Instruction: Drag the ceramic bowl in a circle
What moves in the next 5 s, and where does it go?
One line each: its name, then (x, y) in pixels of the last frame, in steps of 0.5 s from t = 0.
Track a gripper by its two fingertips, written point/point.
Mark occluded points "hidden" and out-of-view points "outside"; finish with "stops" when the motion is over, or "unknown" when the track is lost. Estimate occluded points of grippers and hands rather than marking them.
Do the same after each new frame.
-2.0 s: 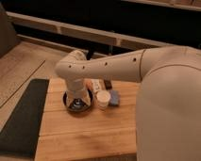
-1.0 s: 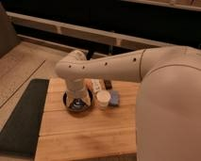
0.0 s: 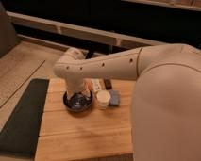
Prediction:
robot's right gripper: (70, 101)/(89, 98) (70, 93)/(88, 90) (68, 99)/(86, 96) (71, 106)/(90, 104) (73, 104)/(90, 101) (68, 103)/(84, 99) (58, 102)/(73, 96) (54, 101)/(69, 95) (61, 101)/(76, 96) (59, 102)/(74, 97) (59, 107)/(71, 102)

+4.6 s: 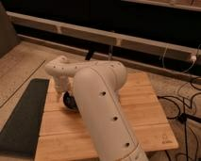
dark ceramic bowl: (78, 100) (78, 100) (77, 100) (72, 99) (65, 99) (66, 100) (71, 100) hidden hidden hidden (64, 100)
robot's right gripper: (59, 103)/(73, 97) (61, 107)/(70, 103) (64, 104)/(65, 103) (59, 103)/(60, 102) (53, 105)/(54, 105) (54, 109)/(55, 108) (60, 108)/(61, 107) (66, 101)/(67, 101) (63, 99)/(64, 98) (51, 105)/(52, 104) (51, 109)/(52, 109)

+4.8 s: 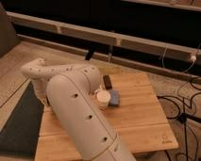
dark ceramic bowl: (62, 100) (67, 101) hidden hidden hidden (68, 101) (73, 100) (79, 98) hidden hidden (76, 102)
robot's right gripper: (49, 108)/(51, 107) (56, 111)/(57, 110) (62, 107)/(64, 106) (66, 100)/(67, 99) (57, 102)/(58, 101) (52, 108)/(54, 108) (60, 110)/(61, 110) (65, 106)/(69, 104) (55, 111)/(71, 103) (56, 111)/(75, 102) (49, 110)/(68, 101)

